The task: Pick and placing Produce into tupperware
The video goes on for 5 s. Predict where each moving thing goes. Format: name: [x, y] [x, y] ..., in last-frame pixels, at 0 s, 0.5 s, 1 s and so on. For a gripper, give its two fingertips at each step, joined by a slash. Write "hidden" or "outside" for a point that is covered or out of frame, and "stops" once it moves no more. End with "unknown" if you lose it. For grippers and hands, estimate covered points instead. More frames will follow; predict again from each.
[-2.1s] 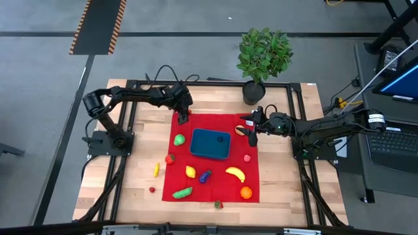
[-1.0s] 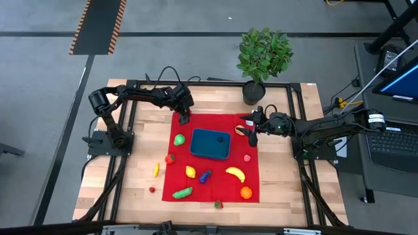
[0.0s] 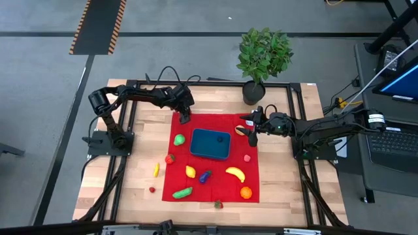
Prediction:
small red berry: hidden hidden hidden hidden hidden hidden hidden hidden [195, 138] [198, 134] [201, 131]
robot's left gripper: [189, 108]/[191, 115] [190, 109]/[192, 115] [189, 109]/[190, 114] [189, 109]/[190, 113] [188, 108]/[189, 111] [188, 106]/[189, 109] [195, 109]/[195, 112] [199, 123]/[199, 127] [198, 137]/[197, 141] [199, 129]/[200, 132] [205, 131]/[205, 135]

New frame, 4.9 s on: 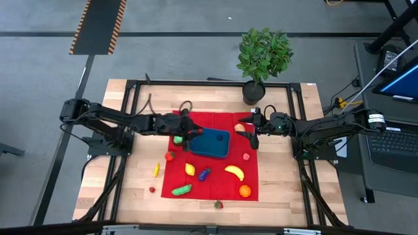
robot's left gripper: [203, 129]/[203, 133] [208, 133]/[208, 137] [207, 136]/[207, 139] [207, 138]/[206, 143] [207, 137]/[206, 143] [209, 135]/[208, 140] [188, 130]/[188, 134] [178, 130]/[178, 136] stops

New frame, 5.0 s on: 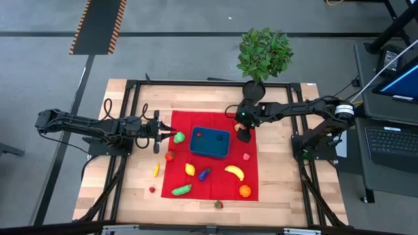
tan toy potato: [240, 129] [240, 129] [240, 129] [239, 127] [237, 124] [238, 121] [240, 119] [242, 121] [244, 127] [243, 125] [232, 128]
robot's right gripper: [237, 133]/[241, 124] [237, 135]/[241, 126] [237, 134]/[240, 126] [237, 133]/[240, 127] [236, 130]/[239, 124] [234, 124]/[237, 118] [237, 122]/[239, 116] [240, 126]/[240, 118] [242, 133]/[241, 125] [241, 130]/[240, 122] [230, 132]/[228, 124]

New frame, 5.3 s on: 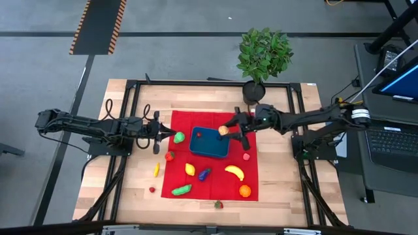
tan toy potato: [223, 131] [219, 133] [218, 135] [213, 137] [210, 139] [209, 142] [208, 144] stops
robot's right gripper: [222, 136]/[220, 128] [218, 139]/[217, 131] [217, 141]/[216, 133] [213, 142]/[213, 135] [209, 145]/[208, 138] [208, 146]/[207, 139] [207, 147]/[207, 139] [207, 148]/[206, 137] [212, 141]/[212, 130] [225, 136]/[225, 124] [235, 141]/[235, 130]

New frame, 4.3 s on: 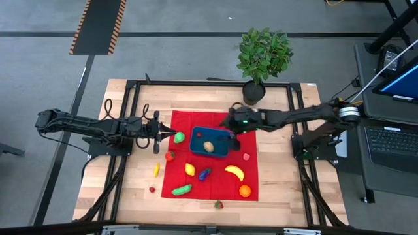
robot's right gripper: [218, 138]/[218, 127] [234, 140]/[234, 129] [236, 142]/[237, 132] [246, 147]/[247, 138] [249, 157]/[250, 149] [248, 158]/[249, 150] [246, 161]/[248, 153] stops

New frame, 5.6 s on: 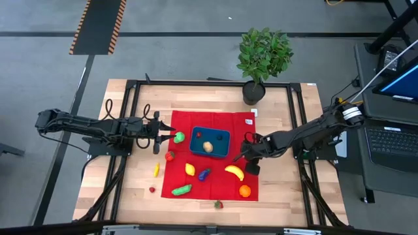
small pink toy fruit: hidden [249, 143] [250, 137] [252, 137] [250, 130] [242, 130] [231, 131] [224, 133] [221, 136] [220, 140] [219, 142]
robot's right gripper: [245, 158]/[246, 155] [249, 146]/[249, 142] [249, 140]/[250, 137] [252, 141]/[252, 138] [250, 132]/[250, 129] [244, 132]/[244, 129] [231, 133]/[231, 130] [223, 136]/[223, 133] [221, 139]/[221, 136] [220, 142]/[219, 139] [220, 145]/[219, 142]

